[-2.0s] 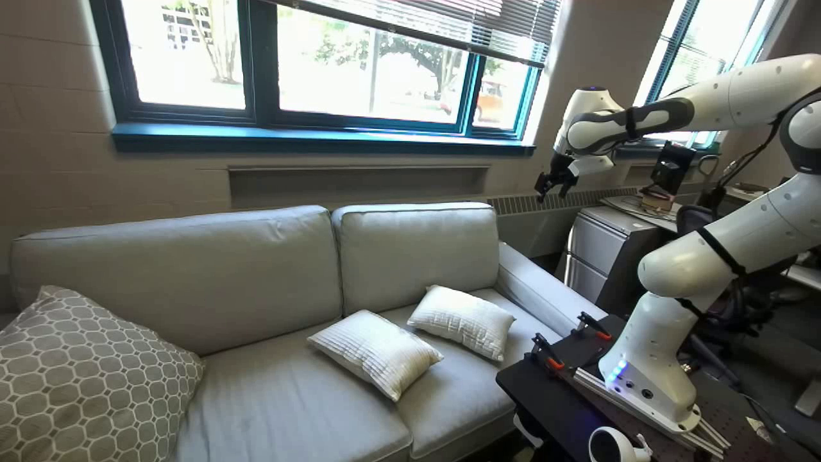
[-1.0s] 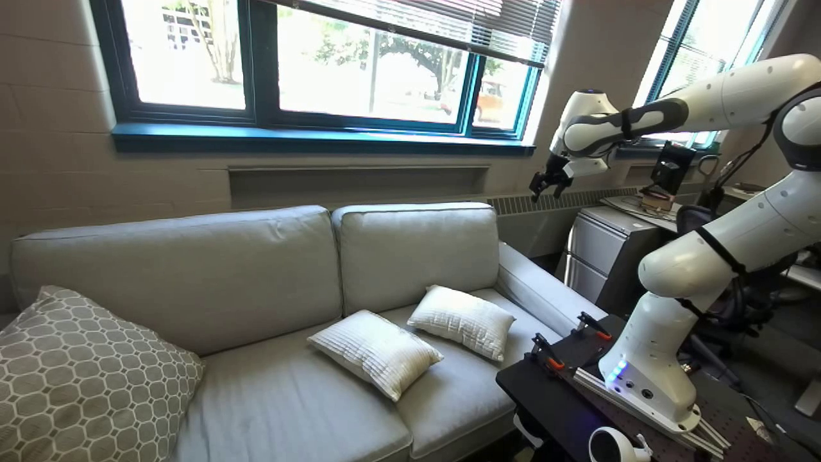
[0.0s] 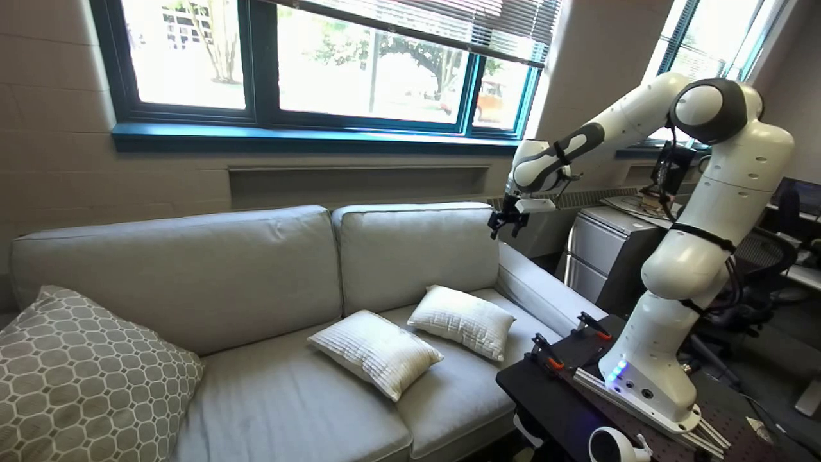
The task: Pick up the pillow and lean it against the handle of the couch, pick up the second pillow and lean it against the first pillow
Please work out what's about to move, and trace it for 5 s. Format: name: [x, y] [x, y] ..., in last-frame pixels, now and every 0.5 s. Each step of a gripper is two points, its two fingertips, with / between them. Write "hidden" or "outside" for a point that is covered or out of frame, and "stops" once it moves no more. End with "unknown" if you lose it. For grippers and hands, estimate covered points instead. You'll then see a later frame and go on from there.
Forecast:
white ribbed pillow: [462, 321] [462, 321] [462, 321] [462, 321] [462, 321] [462, 321] [462, 322] [462, 322] [461, 320] [463, 313] [473, 299]
gripper: [514, 236]/[494, 238] [513, 243]/[494, 246] [491, 271]/[472, 275] [472, 285]/[453, 289] [469, 282]/[451, 287] [482, 284]/[464, 292] [473, 306]/[456, 309] [472, 315]/[458, 311] [463, 312]/[457, 310] [457, 297]/[456, 297] [463, 274]/[463, 274]

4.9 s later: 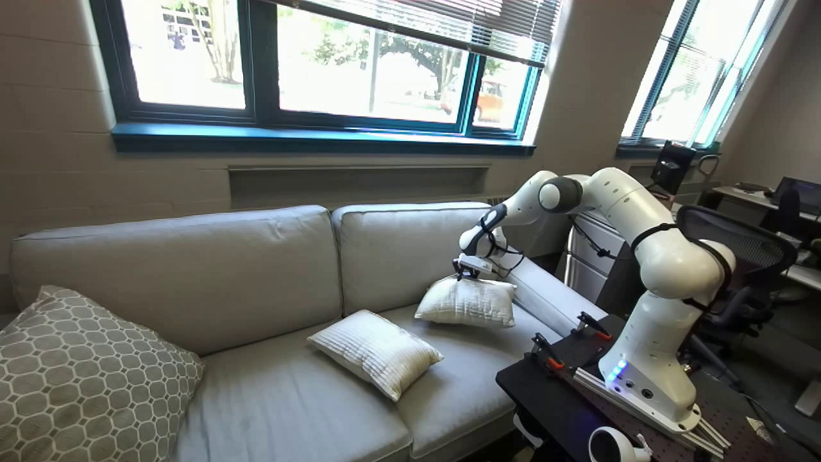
white ribbed pillow: [468, 302] [485, 292] [509, 297] [518, 318] stops
gripper: [460, 279]/[459, 279] [485, 267]/[484, 267] [522, 267]/[521, 267] [540, 257]/[539, 257] [539, 256]/[537, 254] [542, 258]/[538, 253] [535, 273]/[523, 262] [530, 275]/[513, 267] [524, 260]/[505, 254] stops

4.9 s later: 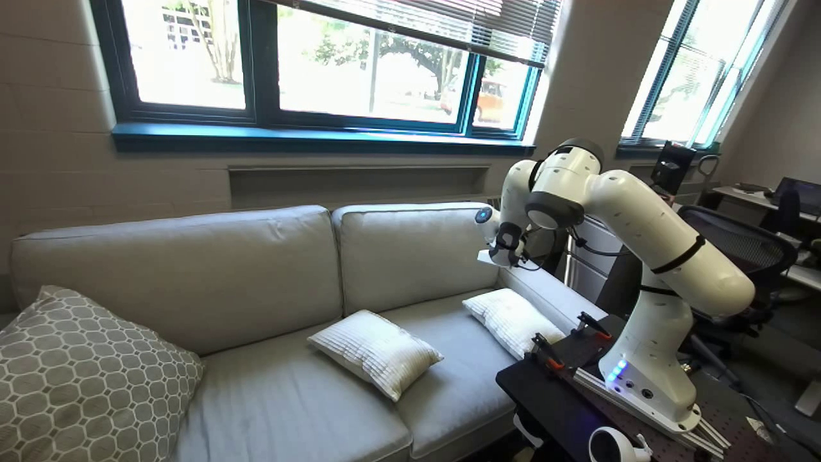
gripper: [524, 259]/[505, 254] [524, 259]/[505, 254] [523, 261]/[503, 256] [511, 270]/[490, 268] [507, 287]/[486, 290] [506, 288]/[486, 291] [516, 298]/[496, 304] [513, 303]/[494, 309] [514, 301]/[496, 308] [516, 304]/[499, 311] [508, 308]/[501, 310]

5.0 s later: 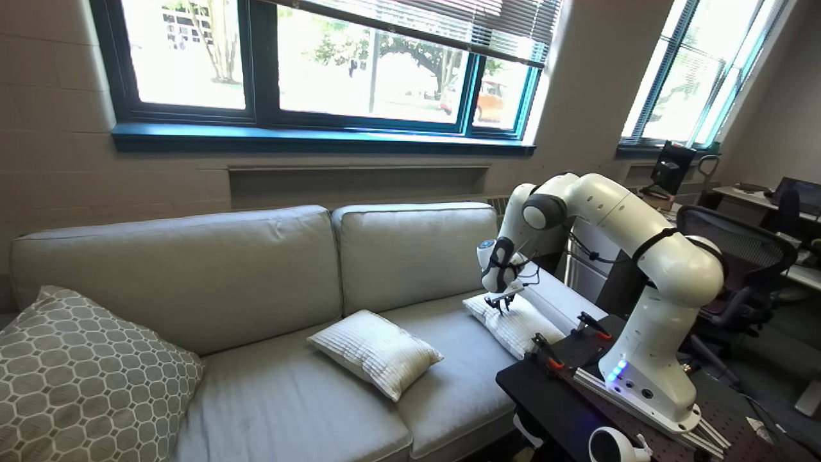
gripper: [508, 308]/[501, 310] [501, 308]/[499, 308] [492, 303]/[491, 303] [495, 302]/[489, 301] [487, 301]/[473, 300] [514, 294]/[496, 298] [568, 284]/[554, 294] [557, 291]/[540, 298] [546, 298]/[531, 303] [525, 310]/[510, 313] [529, 323]/[516, 322]

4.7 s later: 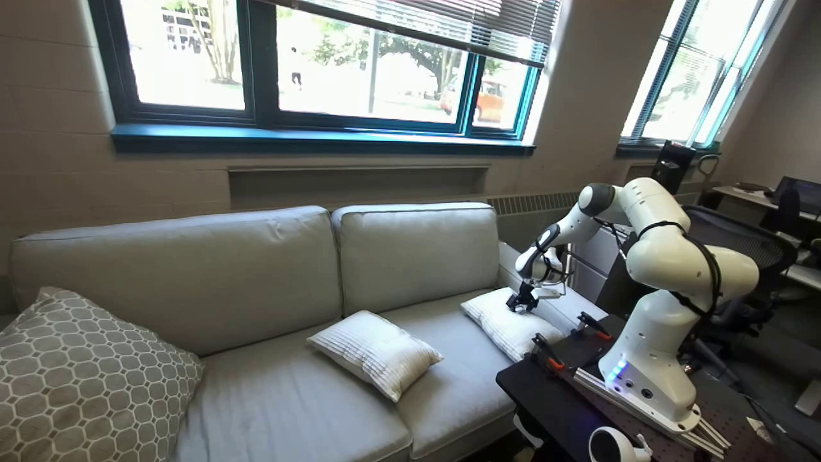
white ribbed pillow: [512, 323] [513, 325] [512, 323] [513, 320] [526, 308] [564, 287] [568, 275] [553, 272] [579, 266] [554, 279] [531, 289]
gripper: [526, 315]/[512, 316] [527, 323]/[517, 322] [520, 318]/[518, 317] [519, 308]/[518, 308] [530, 292]/[529, 292] [573, 269]/[572, 269] [576, 255]/[575, 255] [551, 257]/[550, 258] [585, 245]/[584, 245] [574, 254]/[573, 255] [531, 273]/[530, 273]

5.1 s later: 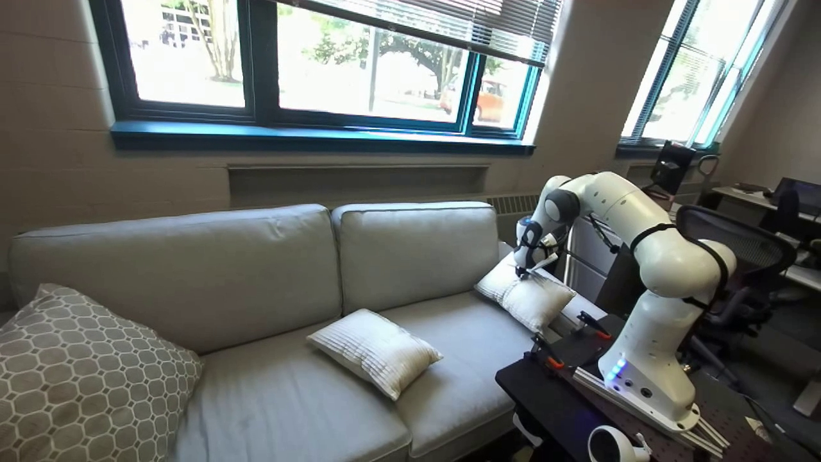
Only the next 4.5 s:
gripper: [529, 273]/[528, 274] [530, 270]/[529, 270] [535, 272]/[534, 273] [539, 273]/[539, 273] [540, 269]/[533, 273] [538, 261]/[522, 270] [521, 258]/[505, 266] [498, 278]/[484, 287] [482, 302]/[469, 314] [476, 306]/[463, 317]

